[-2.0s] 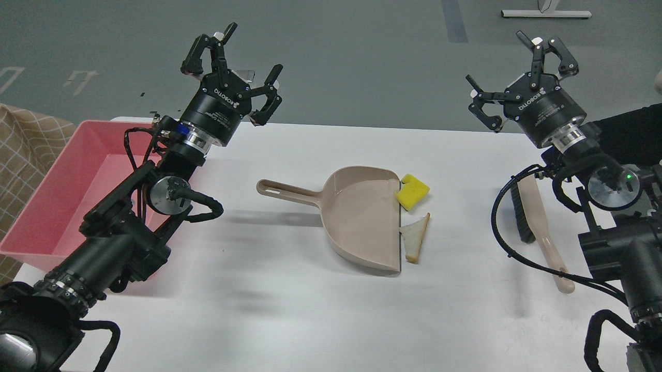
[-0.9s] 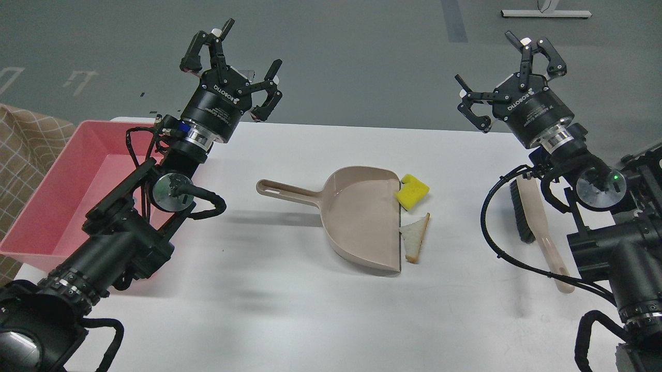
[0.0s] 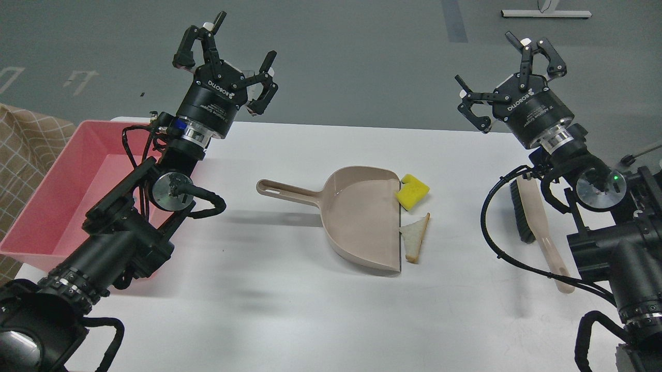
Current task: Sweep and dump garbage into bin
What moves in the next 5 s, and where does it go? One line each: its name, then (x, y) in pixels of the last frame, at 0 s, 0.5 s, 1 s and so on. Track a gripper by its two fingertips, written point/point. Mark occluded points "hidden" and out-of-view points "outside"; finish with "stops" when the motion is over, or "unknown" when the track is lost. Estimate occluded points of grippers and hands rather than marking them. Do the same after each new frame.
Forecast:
robot's left gripper: (226, 13)/(273, 50) (225, 10)/(274, 46) (254, 16)/(283, 59) (241, 19)/(261, 64) (221, 66)/(232, 106) (221, 127)/(217, 155) (263, 177)/(253, 201) (275, 181)/(263, 204) (290, 190)/(276, 211) (300, 182)/(284, 202) (301, 180)/(290, 193)

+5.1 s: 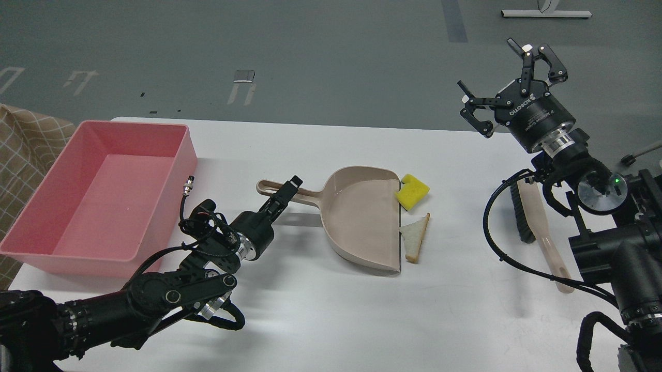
beige dustpan: (353, 215) (351, 216) (348, 212) (342, 205) (337, 202) (337, 200) (335, 200) (339, 202) stops
beige hand brush with black bristles: (538, 224) (538, 224) (538, 224) (538, 224) (538, 224) (538, 224) (538, 224) (538, 224) (538, 224) (538, 224) (524, 218)
robot's left gripper: (300, 181)/(290, 193) (296, 186)/(296, 186) (296, 173)/(296, 173) (291, 161)/(291, 161) (285, 158)/(285, 158) (286, 157)/(286, 157) (284, 157)/(284, 157) (289, 165)/(289, 165) stops
robot's right gripper: (511, 40)/(464, 78) (512, 40)/(464, 78) (511, 38)/(464, 77) (498, 55)/(463, 100) (519, 82)/(513, 130) (533, 94)/(560, 126) (554, 188)/(597, 205) (544, 217)/(587, 230) (528, 244)/(570, 256) (531, 250)/(558, 257) (543, 249)/(543, 249)

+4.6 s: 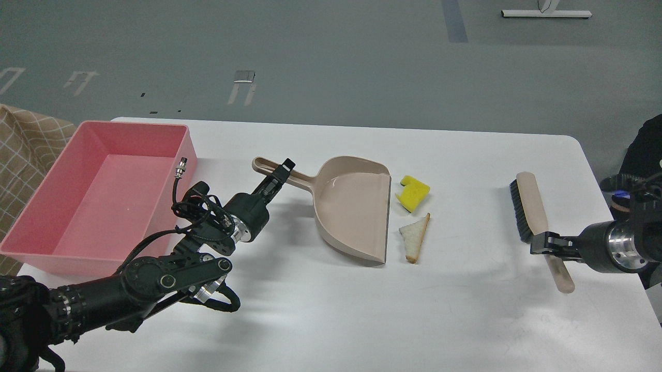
beige hand brush with black bristles: (538, 224) (520, 216) (502, 215) (485, 236) (454, 244) (426, 241) (396, 238) (372, 230) (369, 223) (386, 210) (392, 190)
yellow and green sponge: (413, 192) (413, 192) (413, 192) (413, 192) (409, 193) (392, 195) (361, 195) (337, 192) (337, 190) (359, 183) (368, 179)
triangular bread slice: (416, 238) (416, 238) (416, 238) (416, 238) (413, 238) (399, 238) (373, 237) (351, 230) stops
robot's right gripper: (534, 251)/(555, 256) (542, 245)/(542, 245) (510, 242)/(510, 242) (496, 265)/(496, 265) (459, 273)/(459, 273) (427, 270)/(427, 270) (396, 269)/(396, 269) (366, 259)/(366, 259) (367, 252)/(367, 252) (386, 240)/(386, 240) (389, 222)/(389, 222)

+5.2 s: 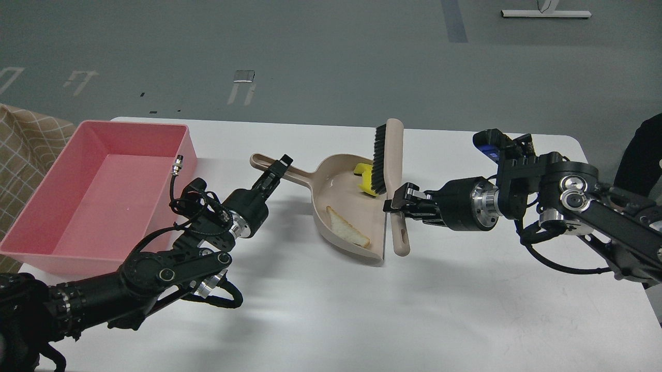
beige dustpan: (341, 202) (342, 199) (339, 182) (335, 164) (317, 141) (288, 113) (262, 101) (243, 104) (215, 111) (177, 119) (145, 117)
beige hand brush with black bristles: (392, 181) (413, 145) (447, 137) (476, 135) (492, 139) (494, 143) (493, 146) (495, 150) (495, 152) (492, 159) (492, 161)
yellow and green sponge: (368, 179) (370, 178) (365, 161) (361, 142) (340, 117) (312, 87) (289, 76) (274, 80) (249, 88) (216, 97) (186, 96)
triangular bread slice: (348, 228) (348, 226) (347, 209) (345, 192) (328, 168) (302, 139) (275, 131) (254, 134) (223, 142) (186, 149) (155, 147)
robot's left gripper: (289, 162)/(289, 162) (289, 159)/(289, 159) (283, 147)/(283, 147) (275, 132)/(275, 132) (251, 114)/(251, 114) (219, 89)/(219, 89) (187, 75)/(187, 75) (169, 74)/(169, 74) (134, 74)/(134, 74) (97, 81)/(97, 81) (61, 77)/(61, 77)
robot's right gripper: (389, 210)/(389, 210) (405, 177)/(405, 177) (439, 166)/(439, 166) (466, 161)/(466, 161) (483, 167)/(483, 167) (484, 172)/(484, 172) (482, 173)/(482, 173) (485, 177)/(485, 177) (485, 178)/(485, 178) (483, 186)/(483, 186) (483, 186)/(483, 186)

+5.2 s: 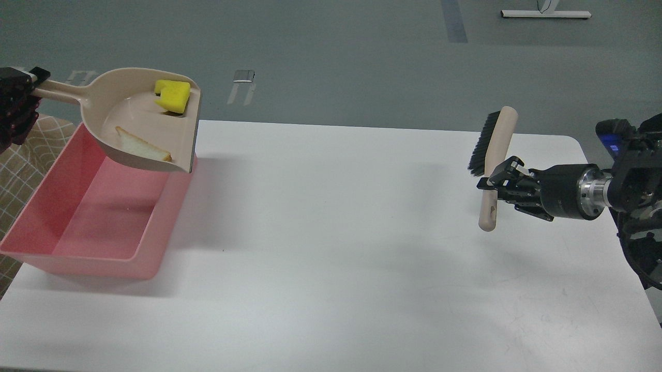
beige dustpan: (131, 116) (98, 122) (69, 129) (53, 142) (47, 140) (45, 129) (44, 130) (33, 116) (85, 105) (155, 98) (224, 102)
beige hand brush with black bristles: (492, 161) (490, 163) (490, 163) (490, 162) (487, 162) (484, 159) (485, 155) (486, 152) (482, 153) (477, 153) (474, 156)
yellow and green sponge: (173, 95) (141, 102) (115, 109) (98, 123) (98, 125) (162, 162) (164, 170) (165, 170) stops
triangular bread slice: (142, 146) (108, 150) (79, 157) (58, 171) (49, 170) (45, 161) (62, 172) (134, 195) (139, 195) (139, 199) (139, 202)
robot's left gripper: (40, 76)/(40, 76) (4, 83)/(4, 83) outside outside outside outside outside outside outside (48, 13)/(48, 13) (157, 51)/(157, 51)
robot's right gripper: (483, 188)/(483, 188) (480, 190)/(480, 190) (481, 189)/(481, 189) (481, 188)/(481, 188) (477, 188)/(477, 188) (475, 185)/(475, 185) (476, 181)/(476, 181) (476, 178)/(476, 178) (474, 178)/(474, 178) (465, 180)/(465, 180) (465, 182)/(465, 182)

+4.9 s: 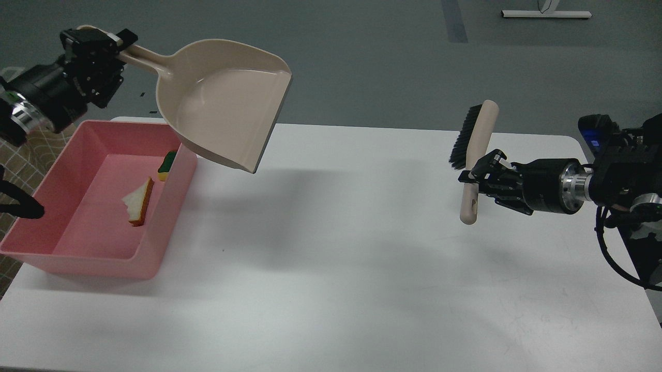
beige dustpan: (212, 98) (283, 121) (323, 150) (345, 171) (344, 182) (342, 194) (340, 199) (340, 204) stops
beige hand brush with black bristles: (474, 155) (477, 161) (490, 180) (505, 192) (509, 199) (512, 205) (511, 205) (510, 205) (509, 207) (505, 218) (512, 224)
robot's left gripper: (138, 42)/(138, 42) (217, 73)/(217, 73) (263, 106)/(263, 106) (288, 128)/(288, 128) (285, 142)/(285, 142) (283, 159)/(283, 159) (281, 165)/(281, 165) (282, 165)/(280, 173) (281, 167)/(278, 184) (282, 166)/(278, 191) (282, 168)/(280, 194)
robot's right gripper: (464, 181)/(464, 181) (467, 185)/(467, 185) (481, 204)/(481, 204) (499, 216)/(499, 216) (505, 233)/(505, 233) (506, 232)/(506, 232) (504, 230)/(504, 230) (502, 231)/(505, 233) (496, 226)/(512, 237) (491, 219)/(522, 241) (488, 211)/(520, 233)

